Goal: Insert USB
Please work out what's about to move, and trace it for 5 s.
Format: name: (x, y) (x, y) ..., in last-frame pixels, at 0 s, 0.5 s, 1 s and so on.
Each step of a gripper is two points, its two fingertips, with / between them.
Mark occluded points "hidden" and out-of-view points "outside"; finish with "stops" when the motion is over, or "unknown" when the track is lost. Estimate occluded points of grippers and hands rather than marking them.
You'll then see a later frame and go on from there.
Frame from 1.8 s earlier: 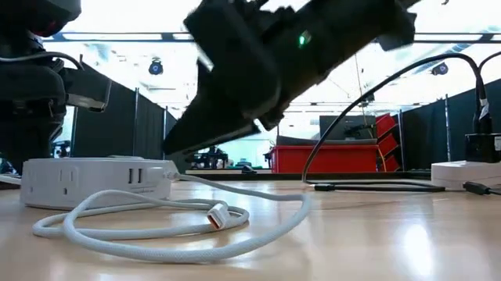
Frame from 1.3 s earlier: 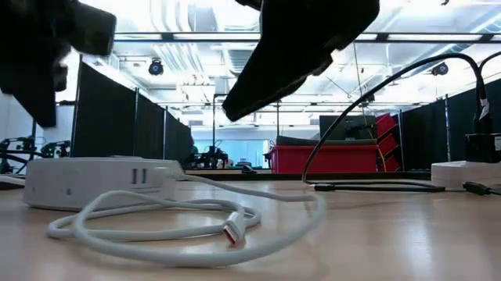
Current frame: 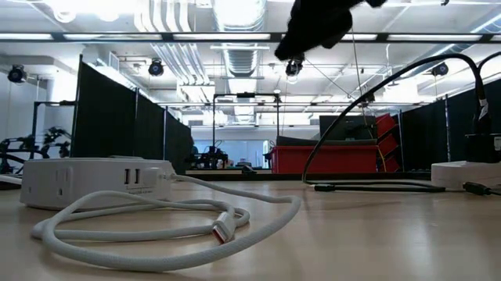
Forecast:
white braided cable with orange-tipped plug: (167, 221) (167, 221) (167, 221) (167, 221) (173, 221) (175, 220) (175, 220) (175, 220) (175, 220) (177, 220) (185, 217)
white cable with USB C label: hidden hidden hidden hidden (39, 160) (56, 148) (56, 146) (56, 145) (54, 148) (62, 158) (98, 175)
left gripper: outside outside outside outside (47, 6)/(41, 11) outside outside outside outside outside (114, 28)/(112, 9)
right gripper: (276, 54)/(281, 60) (267, 88)/(275, 94) (267, 91)/(275, 97) (247, 53)/(246, 74) (204, 11)/(208, 21) outside outside outside outside outside (192, 84)/(201, 96)

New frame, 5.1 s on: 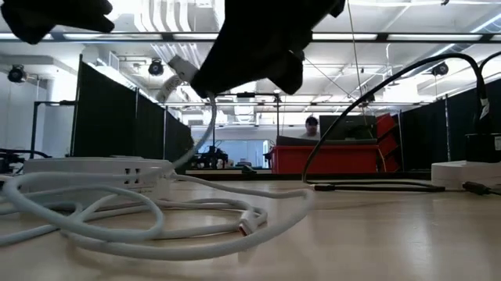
white cable with USB C label: (106, 178) (103, 176) (106, 176) (107, 176) (108, 176) (106, 175) (92, 166) (76, 149) (71, 142) (72, 144) (74, 145)
left gripper: (114, 28)/(112, 9) (148, 53)/(144, 32) (162, 50)/(160, 33) (164, 47)/(163, 33) (167, 43)/(166, 33) (165, 39)/(164, 30) (161, 34)/(161, 27) outside outside outside outside
right gripper: (192, 84)/(201, 96) (179, 72)/(189, 84) (177, 68)/(188, 80) (177, 68)/(188, 80) (177, 67)/(187, 80) (177, 62)/(187, 75) (166, 32)/(173, 42) (145, 0)/(150, 3) (138, 0)/(143, 0) stops

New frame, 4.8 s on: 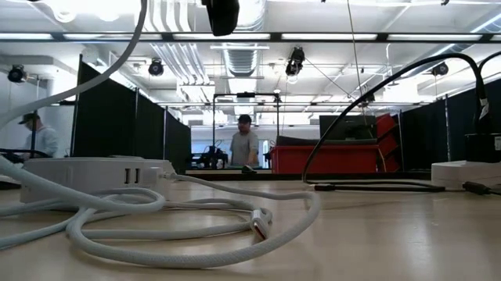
white power strip: (98, 183) (98, 183) (98, 183) (98, 183) (98, 183) (97, 183) (103, 183) (109, 183) (111, 182) (106, 183) (93, 172)
white braided cable with orange-tipped plug: (193, 219) (193, 219) (193, 219) (193, 219) (193, 219) (193, 216) (215, 213) (221, 213) (226, 212) (229, 214) (237, 215)
white cable with USB C label: (74, 145) (74, 146) (74, 146) (74, 148) (91, 181) (102, 196) (126, 191) (140, 183) (151, 184) (154, 186) (150, 181)
left gripper: outside outside outside outside (67, 98)/(69, 92) (45, 164)/(55, 157) (29, 189)/(46, 181) (35, 190)/(52, 182) (38, 189)/(56, 181) (31, 187)/(50, 179) (13, 172)/(35, 161)
right gripper: (138, 0)/(143, 0) (138, 0)/(143, 0) (138, 0)/(143, 0) (136, 0)/(142, 0) (130, 47)/(137, 56) (143, 127)/(150, 136) (165, 156)/(172, 164) (178, 176)/(185, 184) (174, 178)/(181, 186) (168, 178)/(176, 187) (155, 159)/(163, 169)

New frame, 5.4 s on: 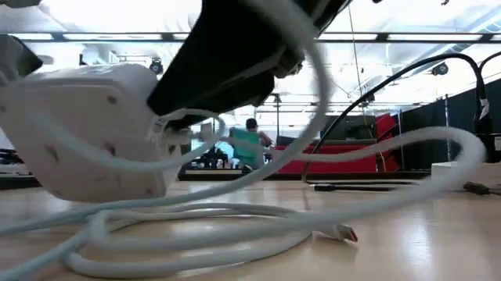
white braided cable with orange-tipped plug: (254, 206) (187, 221) (119, 235) (51, 250) (46, 250) (40, 251) (35, 251) stops
left gripper: (0, 109)/(23, 98) outside outside outside outside outside (170, 119)/(174, 117) (163, 151)/(171, 150) (164, 171)/(173, 170) (169, 174)/(177, 173) (176, 170)/(181, 168)
right gripper: (147, 103)/(159, 116) (98, 132)/(106, 146) (49, 162)/(53, 175) (0, 191)/(0, 205) (78, 176)/(79, 187) (155, 162)/(158, 170) (233, 147)/(236, 153) (226, 129)/(231, 134) (236, 135)/(241, 140) (247, 133)/(252, 138) (254, 122)/(259, 126)

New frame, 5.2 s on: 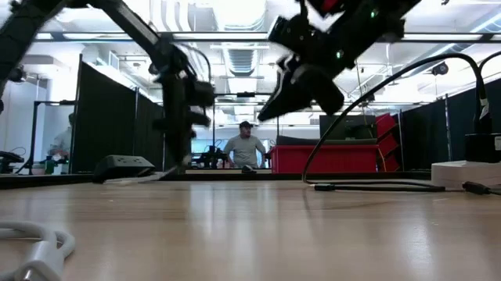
thin white USB cable: (147, 176) (183, 160) (200, 156) (208, 152) (212, 149) (214, 148) (214, 149) (214, 149) (215, 149) (216, 149) (222, 158)
left gripper: (179, 168)/(183, 166) (217, 109)/(220, 106) (237, 89)/(239, 86) (238, 73)/(239, 69) (239, 63)/(240, 59) (241, 58)/(242, 54) (239, 55)/(240, 48) (239, 52)/(240, 48) (239, 51)/(240, 46) (240, 51)/(241, 46) (222, 72)/(224, 69)
right gripper: (258, 117)/(261, 121) (247, 91)/(250, 96) (236, 98)/(238, 102) (238, 79)/(241, 84) (239, 71)/(242, 76) (237, 70)/(240, 75) (239, 75)/(242, 80) (239, 75)/(242, 80) (235, 62)/(239, 69) (233, 58)/(237, 63) (238, 72)/(241, 77)

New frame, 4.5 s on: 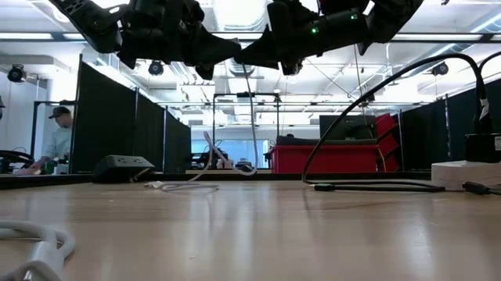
thin white USB cable: (216, 149) (222, 158) (222, 158) (223, 158) (224, 159) (225, 159) (227, 160) (230, 161) (240, 162) (250, 163) (254, 164)
black power strip: (124, 169) (124, 169) (124, 169) (133, 169) (142, 168) (156, 168) (172, 168) (182, 169) (191, 169) (201, 169) (216, 169)
left gripper: (240, 51)/(241, 46) (222, 72)/(224, 69) (141, 136)/(151, 133) (134, 147)/(142, 145) (126, 157)/(132, 156) (128, 165)/(133, 164) (143, 166)/(147, 164) (158, 163)/(162, 161) (160, 158)/(164, 157) (164, 154)/(168, 152) (189, 151)/(193, 149)
right gripper: (233, 58)/(237, 63) (238, 72)/(241, 77) (238, 72)/(241, 77) (239, 76)/(243, 81) (240, 80)/(244, 85) (241, 82)/(245, 88) (242, 84)/(246, 90) (244, 88)/(248, 94) (245, 99)/(249, 104) (248, 111)/(252, 116) (254, 120)/(258, 125)

